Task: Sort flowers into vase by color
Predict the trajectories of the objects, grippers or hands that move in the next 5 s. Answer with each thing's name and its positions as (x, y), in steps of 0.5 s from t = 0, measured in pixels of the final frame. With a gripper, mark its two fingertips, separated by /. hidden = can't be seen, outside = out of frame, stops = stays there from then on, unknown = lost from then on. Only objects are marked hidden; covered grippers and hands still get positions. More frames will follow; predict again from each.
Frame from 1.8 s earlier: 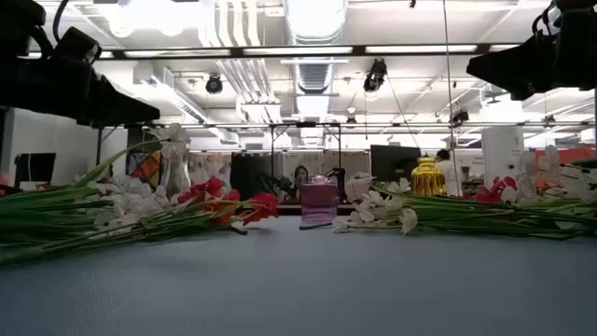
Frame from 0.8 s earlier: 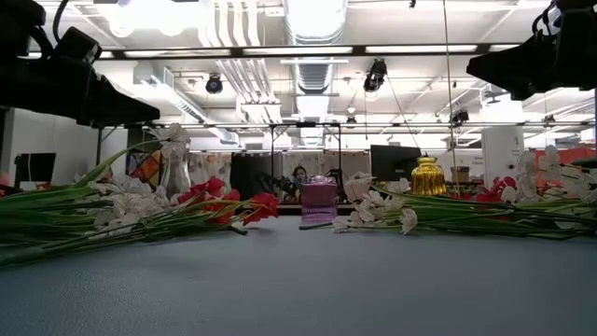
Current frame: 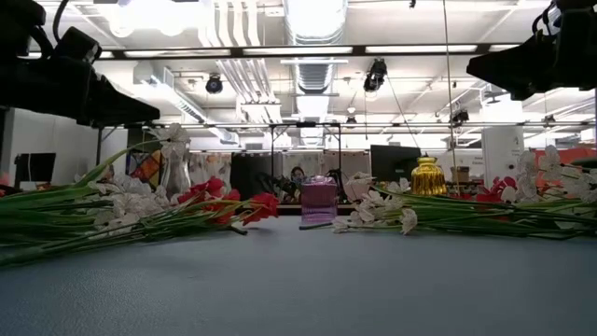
robot's left gripper: (158, 116)/(158, 115) (158, 116)/(158, 115) (161, 86)/(160, 70) (170, 73)/(168, 55) (175, 85)/(175, 68) (186, 51)/(183, 32) (195, 65)/(197, 53) (198, 65)/(200, 56) (195, 66)/(196, 56) (187, 54)/(185, 38) (200, 39)/(202, 24)
robot's right gripper: (467, 75)/(464, 79) (467, 75)/(465, 79) (473, 51)/(467, 66) (473, 41)/(467, 56) (460, 29)/(456, 44) (435, 74)/(439, 84) (416, 82)/(421, 90) (386, 73)/(392, 77) (367, 107)/(365, 106) (304, 118)/(310, 123) (250, 115)/(275, 142)

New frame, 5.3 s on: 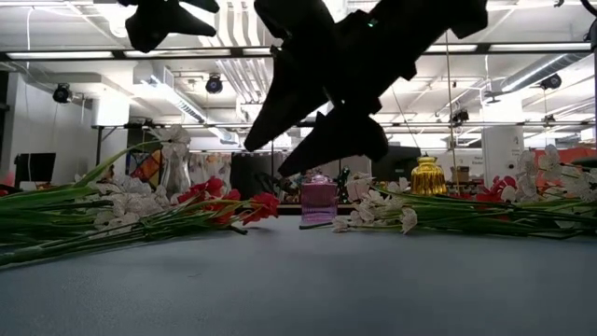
white flower bunch: (437, 211) (437, 211) (437, 211) (437, 211) (437, 211) (437, 211) (437, 211) (434, 211) (426, 209) (413, 193) (391, 135)
robot's left gripper: (214, 30)/(217, 11) (170, 10)/outside (153, 6)/outside (156, 6)/outside outside outside outside stops
robot's right gripper: (250, 145)/(279, 170) (289, 123)/(324, 156) (387, 117)/(417, 154) outside (496, 184)/(497, 171) (484, 190)/(482, 182) (484, 220)/(482, 206) (468, 228)/(469, 218) (455, 226)/(456, 222) (446, 212)/(446, 211) (411, 148)/(412, 148)

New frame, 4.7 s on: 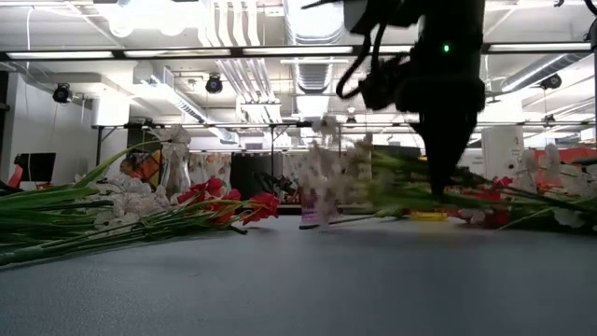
white flower bunch: (406, 181) (381, 105) (315, 33) (324, 49) (328, 58) (329, 67) (326, 78) (326, 92) (328, 102) (333, 106) (344, 108)
robot's right gripper: (436, 191)/(437, 191) (388, 116)/(388, 116) (317, 48)/(317, 49) (318, 55)/(319, 56) (326, 66)/(326, 67) (322, 76)/(322, 76) (318, 87)/(319, 87) (319, 89)/(321, 92) (318, 97)/(324, 101) (318, 103)/(329, 110) (327, 101)/(337, 109)

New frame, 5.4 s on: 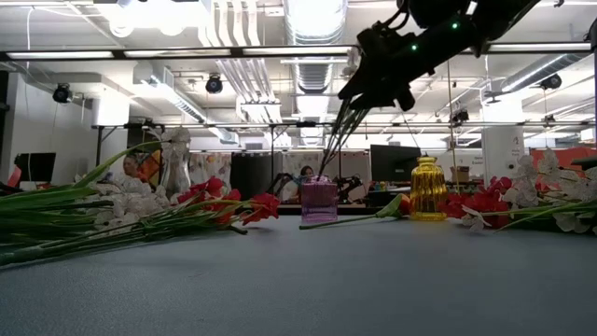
white flower bunch: (353, 110) (357, 113) (361, 116) stops
robot's left gripper: outside outside outside outside (229, 6)/outside (259, 34)/(263, 20) (226, 82)/(230, 63) (145, 141)/(155, 121) (99, 202)/(115, 189) (102, 221)/(123, 221) (73, 232)/(91, 234)
robot's right gripper: (339, 97)/(349, 106) (345, 80)/(354, 92) (353, 28)/(357, 47) (434, 26)/(435, 51) (529, 82)/(531, 98) (561, 123)/(566, 132) (569, 140)/(575, 145) (563, 139)/(568, 145) (562, 133)/(564, 140) (543, 117)/(544, 127) (542, 116)/(543, 127)

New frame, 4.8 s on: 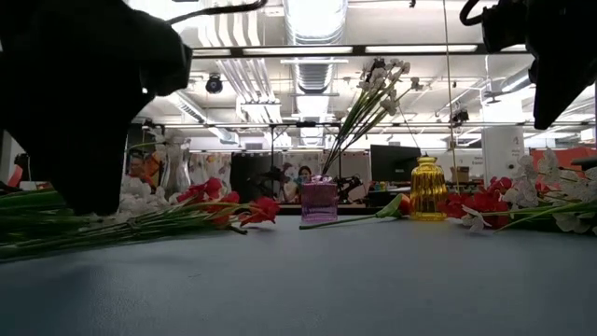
red flower bunch: (165, 221) (199, 220) (233, 219) hidden hidden hidden (260, 14) (260, 22) (278, 29) (310, 30) (302, 25)
white flower bunch with long leaves: (89, 205) (101, 208) (114, 211) (116, 212) (119, 213) stops
robot's left gripper: (87, 213)/(106, 215) (62, 258)/(77, 266) (77, 254)/(78, 254) (69, 182)/(69, 182) (59, 55)/(59, 55) outside outside outside outside outside outside
robot's right gripper: (542, 116)/(543, 127) (540, 115)/(541, 126) (537, 113)/(539, 125) (535, 111)/(537, 124) (530, 111)/(530, 123) (468, 82)/(467, 96) (421, 24)/(415, 47) outside outside outside outside

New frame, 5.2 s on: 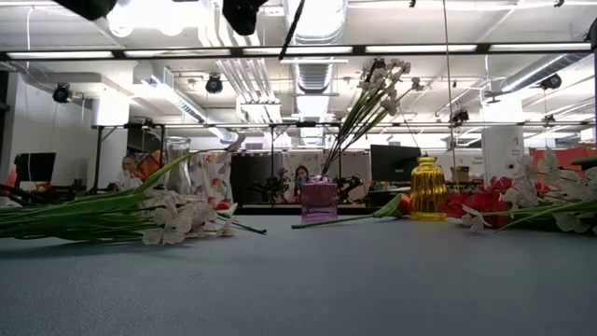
red flower bunch: (295, 22) (354, 25) (413, 27) (429, 35) (432, 42) (429, 50) (425, 58) (423, 60) (422, 63) (424, 75) (424, 86)
robot's left gripper: outside outside outside (230, 6)/outside (229, 7)/outside stops
robot's right gripper: outside outside (414, 40)/(414, 40) (418, 53)/(418, 53) (425, 68)/(425, 68) (422, 74)/(423, 74) (417, 84)/(417, 84) (416, 84)/(417, 85) (414, 86)/(415, 86) (408, 85)/(420, 87) (412, 83)/(431, 85)

